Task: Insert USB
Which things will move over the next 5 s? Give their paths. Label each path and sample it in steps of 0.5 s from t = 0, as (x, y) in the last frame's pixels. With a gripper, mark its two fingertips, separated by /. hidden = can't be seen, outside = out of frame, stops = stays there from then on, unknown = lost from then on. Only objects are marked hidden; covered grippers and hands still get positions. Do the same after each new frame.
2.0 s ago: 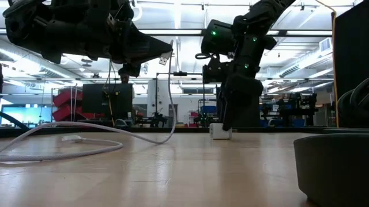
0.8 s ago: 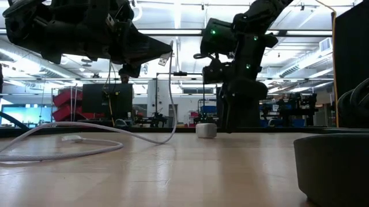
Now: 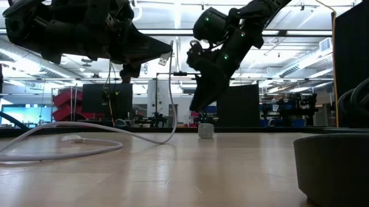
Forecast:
robot's right gripper: (191, 109)/(195, 111) (199, 120)/(201, 122) (213, 126)/(213, 128) (197, 118)/(200, 121) (190, 99)/(196, 105) (210, 89)/(216, 92) (186, 76)/(193, 81) (199, 95)/(215, 104) (200, 135)/(217, 143) (195, 128)/(212, 136) (200, 131)/(213, 136)

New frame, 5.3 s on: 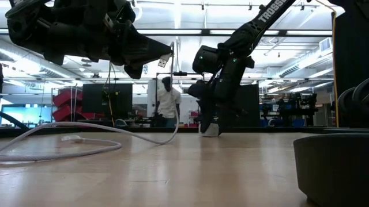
white USB wall charger: (209, 130) (218, 130) (214, 127) (208, 103) (207, 60) (201, 46) (198, 29) (200, 20) (200, 19) (200, 20) (199, 23)
white braided USB cable: (98, 127) (98, 127) (98, 127) (96, 122) (93, 113) (97, 113) (98, 112) (98, 108) stops
robot's left gripper: (171, 51)/(171, 51) (171, 51)/(171, 51) (171, 51)/(171, 51) (171, 42)/(171, 42) (169, 10)/(169, 10) (195, 6)/(195, 6) (200, 5)/(200, 5) outside outside outside outside
robot's right gripper: (203, 132)/(214, 136) (216, 136)/(222, 137) (221, 137)/(224, 138) (193, 115)/(195, 117) (208, 53)/(206, 58) (187, 49)/(186, 55) (187, 29)/(186, 36) (187, 23)/(186, 31) (189, 17)/(187, 25) (188, 17)/(187, 25) (188, 20)/(187, 29)

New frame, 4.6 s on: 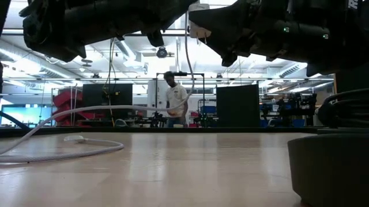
white USB wall charger: (200, 21) (199, 23) (199, 25) (199, 26) (198, 30) (196, 60) (193, 74) (191, 88) (191, 90) (192, 93) (192, 94)
white braided USB cable: (98, 108) (98, 108) (98, 109) (98, 111) (93, 116) (93, 116) (95, 121) (97, 126) stops
robot's left gripper: outside (199, 0)/(199, 0) (200, 4)/(200, 4) (200, 5)/(200, 5) (186, 14)/(186, 14) (180, 15)/(180, 15) (183, 42)/(183, 42) (177, 62)/(177, 62) (180, 62)/(180, 62) (180, 74)/(180, 74) (176, 80)/(176, 80)
robot's right gripper: (188, 18)/(187, 26) (187, 21)/(187, 29) (187, 22)/(187, 30) (187, 24)/(187, 32) (186, 29)/(186, 36) (185, 62)/(185, 67) (187, 87)/(188, 89) (181, 94)/(182, 95) stops

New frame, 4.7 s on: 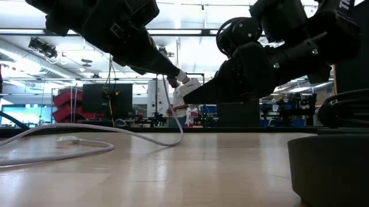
white USB wall charger: (192, 94) (192, 95) (191, 96) (191, 96) (193, 94) (184, 99) (184, 99) (184, 98) (181, 96) (177, 88) (179, 66)
robot's left gripper: (178, 76)/(178, 76) (176, 79)/(176, 79) (173, 68)/(173, 68) (171, 71)/(171, 71) (171, 72)/(171, 72) (165, 80)/(165, 80) (165, 82)/(165, 82) (165, 81)/(165, 81) (167, 79)/(167, 79) (171, 82)/(171, 82) (177, 71)/(177, 71)
robot's right gripper: (183, 98)/(183, 99) (182, 98)/(183, 99) (184, 103)/(185, 103) (184, 103)/(185, 103) (185, 102)/(184, 101) (177, 108)/(178, 104) (178, 109)/(178, 105) (176, 107)/(176, 103) (171, 101)/(171, 98) (167, 98)/(169, 96) (157, 76)/(159, 77)

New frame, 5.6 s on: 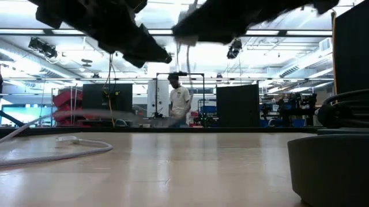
white USB wall charger: (187, 29) hidden (355, 10) hidden hidden hidden hidden hidden hidden hidden hidden
white braided USB cable: (99, 114) (134, 119) (162, 133) (167, 140) (168, 139) (170, 137) (170, 138) (167, 133) stops
black power strip: (330, 169) (330, 169) (330, 169) (330, 169) (330, 169) (330, 169) (330, 169) (328, 169) (322, 168) (313, 168) (307, 168)
robot's left gripper: (170, 56)/(166, 53) (175, 40)/(172, 36) (177, 41)/(174, 37) (177, 49)/(175, 45) (176, 50)/(174, 46) (177, 60)/(174, 56) stops
robot's right gripper: (173, 35)/(175, 39) outside outside/(368, 12) outside outside outside outside outside outside outside outside

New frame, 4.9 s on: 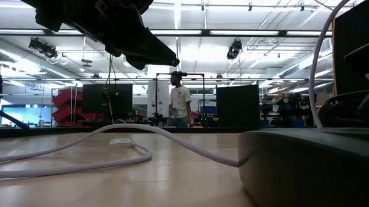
white USB wall charger: hidden hidden hidden hidden (332, 95) (321, 97) (314, 99) stops
white braided USB cable: (165, 134) (166, 135) (165, 135) (160, 134) (155, 133) (153, 132) stops
black power strip: (306, 168) (311, 168) (312, 168) (296, 167) (283, 166) (281, 161) (280, 158) stops
robot's left gripper: (177, 61)/(175, 58) (177, 62)/(175, 58) (177, 62)/(175, 58) (177, 62)/(175, 58) (177, 62)/(175, 58) (177, 62)/(175, 58) (177, 62)/(175, 58) (176, 38)/(174, 33) (181, 34)/(180, 30) (182, 45)/(181, 42) (182, 45)/(181, 42)
robot's right gripper: outside outside outside outside/(361, 134) (325, 133)/(282, 128) (368, 85)/(313, 99) outside/(339, 53) outside/(330, 13) outside/(316, 2) outside/(313, 5) outside/(311, 7)

